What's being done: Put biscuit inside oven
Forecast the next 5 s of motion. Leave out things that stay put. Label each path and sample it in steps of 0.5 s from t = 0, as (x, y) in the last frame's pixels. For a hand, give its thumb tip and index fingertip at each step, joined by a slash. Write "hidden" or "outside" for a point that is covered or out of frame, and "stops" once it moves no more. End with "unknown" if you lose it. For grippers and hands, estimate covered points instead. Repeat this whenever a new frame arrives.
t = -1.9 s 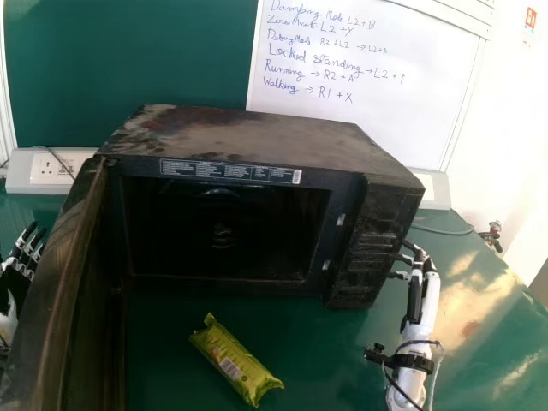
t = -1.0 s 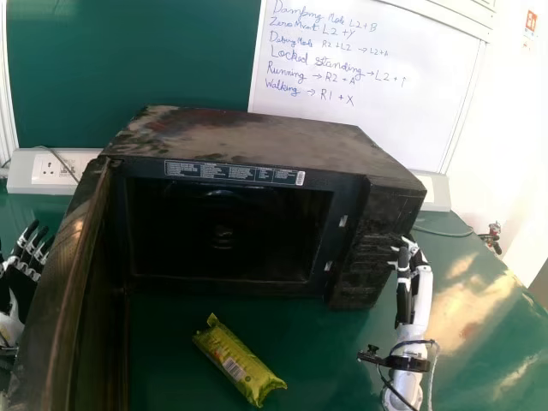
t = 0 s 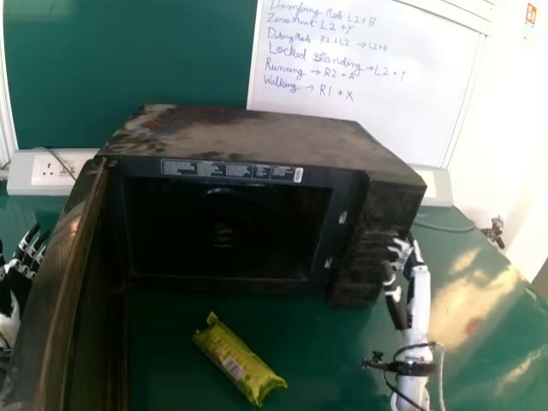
right robot hand: (387, 265)/(389, 237) (343, 291)/(351, 254) (298, 318)/(312, 270) (281, 327)/(299, 277) (268, 334)/(289, 284) (254, 342)/(278, 291) (239, 348)/(266, 298) (225, 358)/(254, 308) (215, 365)/(246, 315) (219, 365)/(253, 317) (223, 364)/(261, 318)

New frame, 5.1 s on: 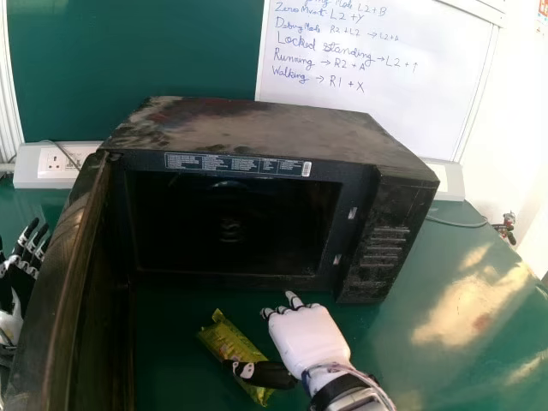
green biscuit packet: (242, 357) (242, 357) (242, 357) (241, 354) (241, 350) (239, 348) (241, 342) (243, 337) (242, 333) (245, 321) (246, 308)
right robot hand: (223, 364)/(262, 319) (225, 374)/(259, 326) (226, 384)/(256, 334) (230, 386)/(259, 336) (223, 379)/(257, 331) (223, 373)/(256, 329) (227, 362)/(256, 326) (230, 351)/(257, 324) (229, 344)/(255, 321) (233, 334)/(260, 311) (235, 318)/(266, 299)

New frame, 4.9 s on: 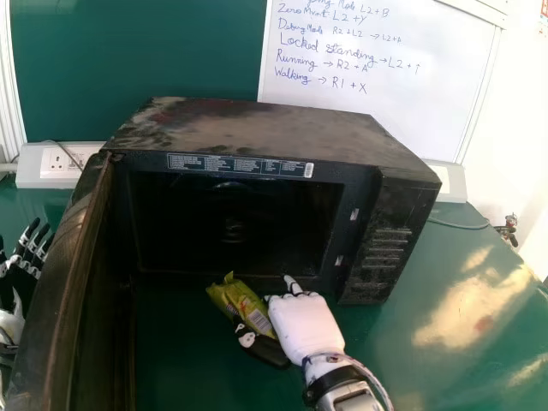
green biscuit packet: (247, 312) (246, 294) (245, 276) (245, 259) (244, 250) (244, 241) (241, 229) (239, 221) (235, 219) stops
right robot hand: (235, 321)/(266, 302) (235, 305)/(265, 285) (234, 288)/(263, 267) (233, 271)/(261, 250) (233, 262)/(260, 241) (233, 253)/(259, 232) (232, 241)/(257, 221) (230, 233)/(254, 214) (228, 231)/(250, 212) stops

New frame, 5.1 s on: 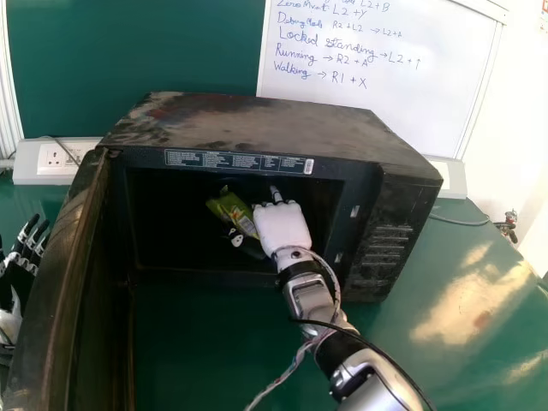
green biscuit packet: (237, 217) (228, 235) (228, 236) (229, 236) stops
right robot hand: (230, 229)/(253, 209) (219, 232)/(252, 204) (217, 236)/(251, 206) (217, 246)/(250, 214) (218, 256)/(250, 221) (221, 265)/(253, 229) (247, 267)/(271, 234) (285, 266)/(296, 242) (329, 265)/(332, 240) (373, 263)/(368, 238) (405, 261)/(394, 238)

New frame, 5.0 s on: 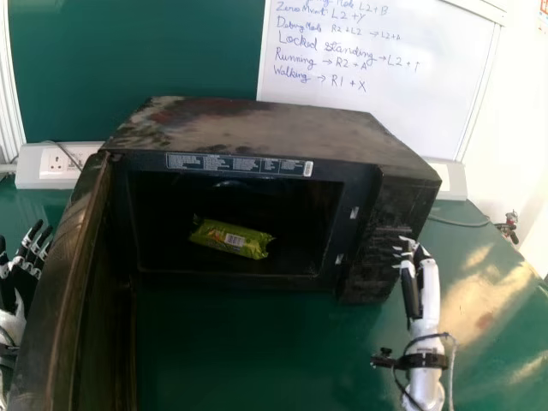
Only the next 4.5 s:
black microwave oven door: (75, 312) (75, 312) (75, 312) (75, 312) (75, 312) (75, 312) (96, 315) (226, 299) (234, 270) (242, 240)
left robot hand: (2, 237)/(42, 220) (1, 239)/(42, 222) (0, 241)/(39, 222) (0, 245)/(36, 218) (0, 252)/(42, 215) (0, 265)/(59, 212) (0, 264)/(68, 212) (5, 250)/(86, 214) (21, 249)/(98, 218) (37, 248)/(110, 222)
right robot hand: (405, 261)/(394, 238) (418, 257)/(399, 249) (422, 267)/(402, 265) (423, 275)/(407, 261) (421, 275)/(406, 260) (420, 275)/(404, 259) (420, 276)/(407, 260) stops

